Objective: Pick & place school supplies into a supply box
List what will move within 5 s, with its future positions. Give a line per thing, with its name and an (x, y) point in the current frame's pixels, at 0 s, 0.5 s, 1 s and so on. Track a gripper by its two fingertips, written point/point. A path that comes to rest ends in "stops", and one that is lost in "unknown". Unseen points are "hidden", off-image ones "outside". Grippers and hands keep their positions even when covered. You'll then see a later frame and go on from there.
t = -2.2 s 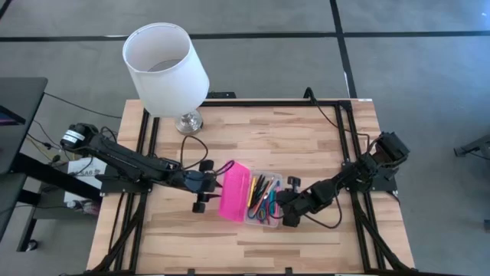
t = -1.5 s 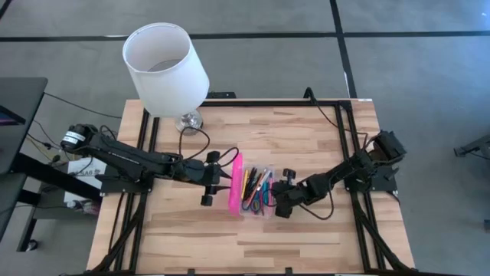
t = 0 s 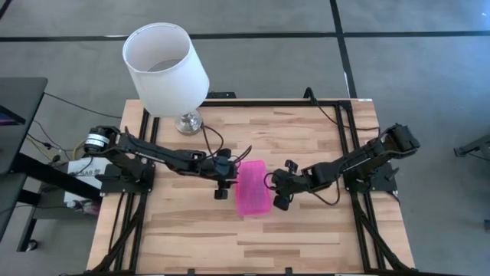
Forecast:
robot's left gripper: (239, 174)/(239, 181) (239, 178)/(238, 185) (239, 172)/(239, 180) (239, 172)/(238, 179) (241, 171)/(241, 178) (242, 171)/(242, 178) (239, 175)/(239, 182) (241, 176)/(241, 184) (244, 183)/(243, 190) (244, 181)/(243, 188) (243, 177)/(243, 184)
robot's right gripper: (271, 187)/(272, 183) (269, 192)/(271, 188) (269, 193)/(270, 189) (269, 191)/(270, 187) (262, 187)/(263, 182) (257, 192)/(258, 188) (257, 193)/(258, 189) (257, 190)/(258, 186) (257, 187)/(258, 183) (258, 182)/(259, 178) (259, 183)/(260, 179)

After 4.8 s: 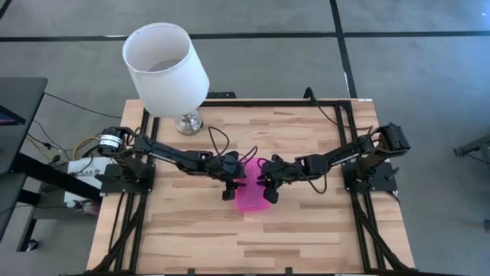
robot's left gripper: (244, 179)/(243, 186) (243, 174)/(243, 181) (242, 172)/(242, 179) (242, 171)/(242, 179) (242, 171)/(242, 178) (243, 166)/(243, 174) (244, 164)/(244, 172) (244, 164)/(244, 172) (244, 164)/(244, 171) (243, 164)/(244, 172) (254, 152)/(255, 160)
robot's right gripper: (259, 182)/(260, 178) (259, 182)/(260, 179) (259, 182)/(260, 178) (259, 182)/(260, 178) (259, 182)/(260, 178) (258, 182)/(259, 178) (258, 181)/(259, 177) (259, 182)/(260, 178) (260, 180)/(261, 176) (260, 180)/(261, 176) (257, 164)/(257, 160)

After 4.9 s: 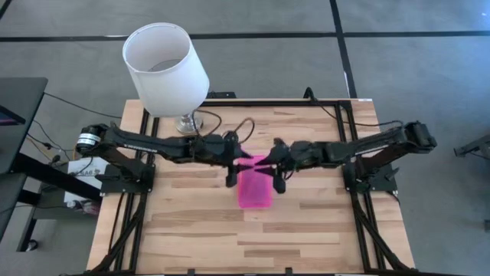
robot's left gripper: (253, 159)/(254, 167) (239, 144)/(240, 153) (216, 143)/(218, 150) (199, 145)/(200, 152) (191, 148)/(191, 155) (186, 154)/(184, 161) (178, 159)/(175, 168) (185, 163)/(181, 171) (191, 167)/(190, 174) stops
robot's right gripper: (255, 171)/(255, 166) (282, 151)/(282, 145) (293, 151)/(294, 147) (302, 149)/(302, 145) (308, 153)/(308, 149) (310, 153)/(309, 150) (311, 149)/(311, 146) (310, 152)/(310, 149) (308, 163)/(308, 159) (309, 167)/(309, 164) (309, 168)/(309, 164)

